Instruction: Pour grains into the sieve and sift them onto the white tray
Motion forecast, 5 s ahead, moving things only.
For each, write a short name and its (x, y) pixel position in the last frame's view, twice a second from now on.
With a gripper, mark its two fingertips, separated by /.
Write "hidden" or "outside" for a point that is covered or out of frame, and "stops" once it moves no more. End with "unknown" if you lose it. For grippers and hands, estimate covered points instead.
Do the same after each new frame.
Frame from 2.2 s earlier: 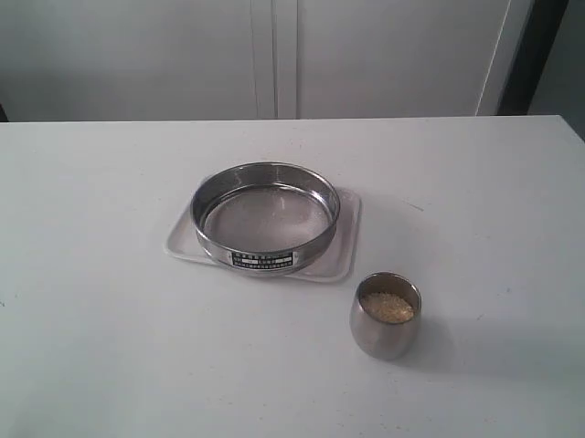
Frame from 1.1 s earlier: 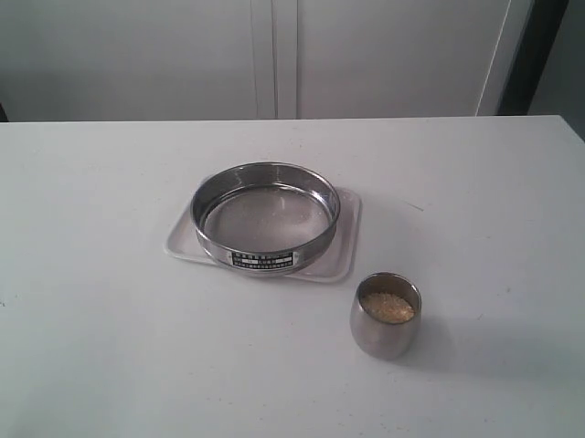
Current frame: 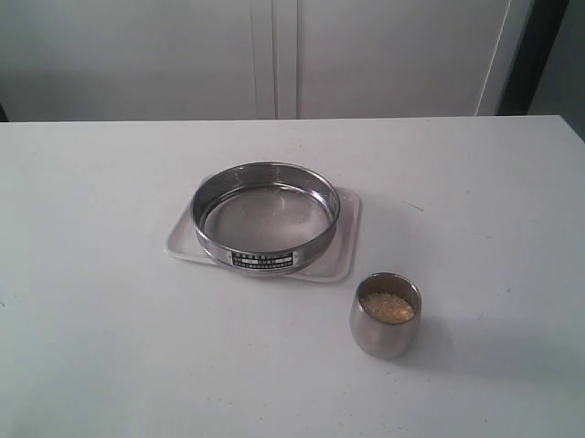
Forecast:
small steel cup: (386, 316) (386, 316) (386, 316) (386, 316) (386, 316) (386, 316) (386, 316) (386, 315) (387, 312) (388, 308) (396, 294)
robot's right gripper: outside (575, 87)/(576, 87) (494, 150)/(494, 150) (406, 211)/(407, 210) (348, 268)/(406, 220) (345, 305)/(402, 254) (346, 328)/(400, 277) (347, 336)/(399, 289) (353, 331)/(392, 296) (354, 331)/(394, 295) (359, 325)/(399, 288)

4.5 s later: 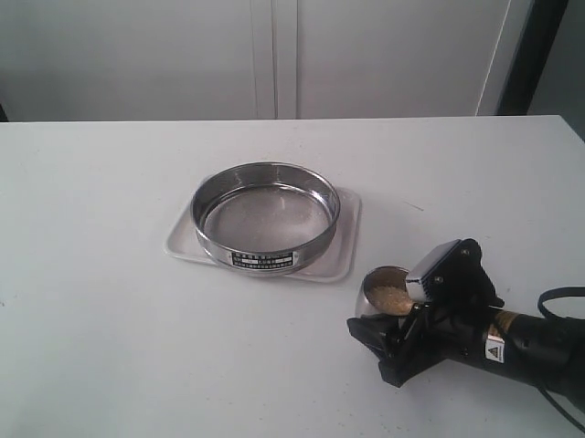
small steel cup: (388, 308) (396, 294) (403, 276) (407, 245) (399, 212) (388, 165) (360, 134) (321, 133) (308, 137) (303, 141) (301, 150)
robot's right gripper: (354, 331)/(394, 295) (359, 325)/(399, 288) (365, 291)/(408, 254) (371, 265)/(419, 234) (353, 233)/(397, 202) (345, 164)/(391, 139) (311, 162)/(357, 131) (285, 161)/(326, 119) (291, 157)/(328, 114) (281, 159)/(308, 108) (292, 169)/(308, 114)

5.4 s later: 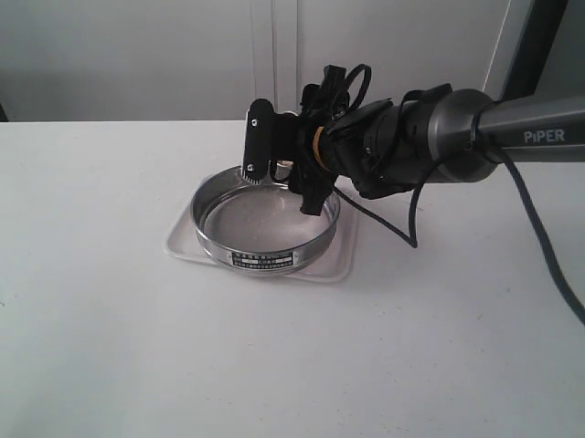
small steel cup: (301, 148) (299, 127) stops
robot's right gripper: (298, 169)/(308, 112) (298, 147)/(305, 89) (295, 144)/(298, 86) (295, 144)/(297, 86) (295, 144)/(297, 86) (295, 144)/(297, 86) (297, 143)/(295, 86) (299, 143)/(294, 86) stops

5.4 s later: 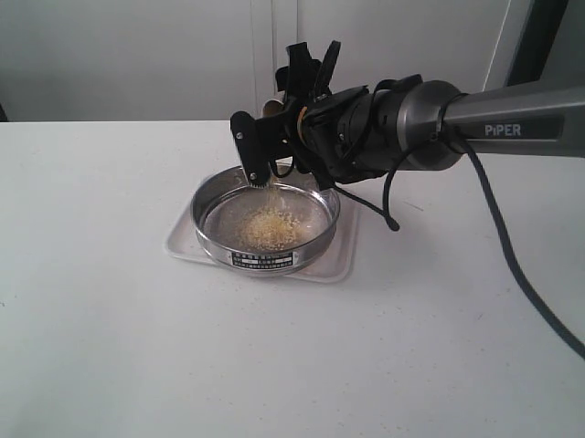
robot's right gripper: (303, 142)/(291, 86) (304, 142)/(291, 86) (304, 142)/(290, 86) (305, 142)/(289, 87) (306, 141)/(289, 87) (306, 141)/(288, 87) (307, 141)/(287, 87) (311, 139)/(290, 86) (312, 138)/(289, 86) (316, 136)/(290, 86) (317, 135)/(290, 86)

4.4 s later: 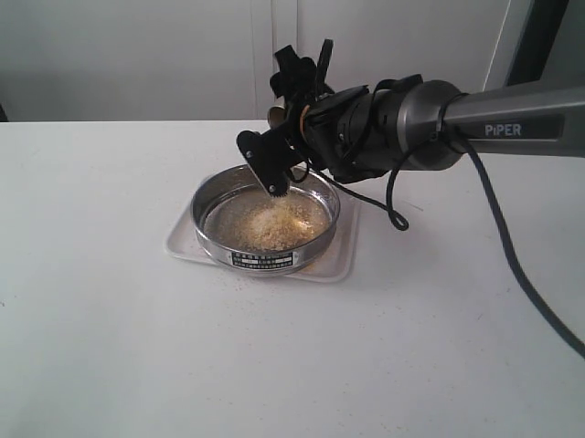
small steel cup: (301, 121) (301, 121) (303, 120) (303, 120) (304, 119) (307, 118) (309, 117) (311, 117) (310, 114) (306, 108) (302, 102)
robot's right gripper: (316, 136)/(290, 86) (317, 136)/(290, 86) (319, 134)/(288, 87) (321, 133)/(288, 88) (322, 132)/(286, 89) (326, 129)/(286, 90) (332, 125)/(289, 89) (335, 122)/(289, 91) (334, 121)/(286, 92) (327, 114)/(288, 71) (309, 122)/(301, 63)

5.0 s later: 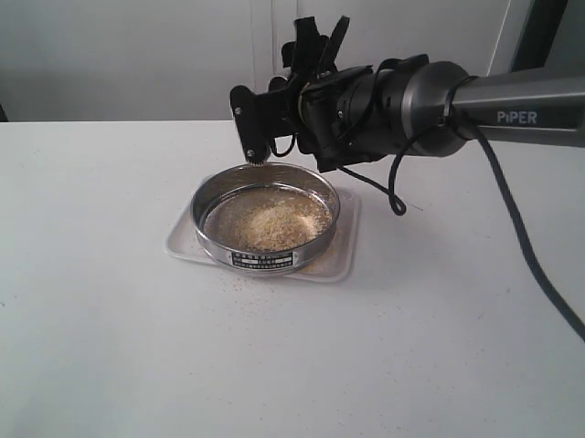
small steel cup: (302, 102) (314, 99) (371, 88) (410, 89) (420, 116) (430, 143) (434, 169) (429, 186) (424, 202) (424, 207) (423, 209)
robot's right gripper: (309, 122)/(301, 63) (297, 116)/(330, 66) (338, 111)/(385, 78) (373, 109)/(423, 85) (400, 119)/(449, 106) (398, 143)/(445, 139) (396, 179)/(441, 172) (390, 205)/(432, 197) (392, 212)/(435, 202) stops

